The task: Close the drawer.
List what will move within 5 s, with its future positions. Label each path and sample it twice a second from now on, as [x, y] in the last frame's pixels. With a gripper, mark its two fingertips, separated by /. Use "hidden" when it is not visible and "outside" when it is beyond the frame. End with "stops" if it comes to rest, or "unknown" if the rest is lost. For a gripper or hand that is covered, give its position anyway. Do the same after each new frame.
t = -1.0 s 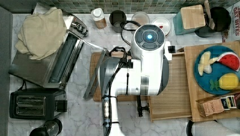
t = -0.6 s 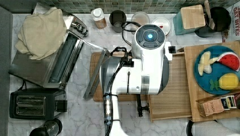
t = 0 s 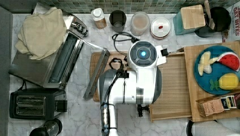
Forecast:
wooden drawer with black handle: [167, 86] [167, 86] [167, 86] [167, 86] [167, 86] [171, 86] [178, 85] [194, 84] [208, 82] stops
gripper: [137, 69]/[134, 67] [125, 74]/[122, 73] [115, 77]/[112, 77] [121, 81]/[118, 81] [126, 87]/[123, 87] [131, 90]/[129, 90] [139, 90]/[136, 90] [162, 87]/[158, 87] [172, 86]/[169, 86] stops

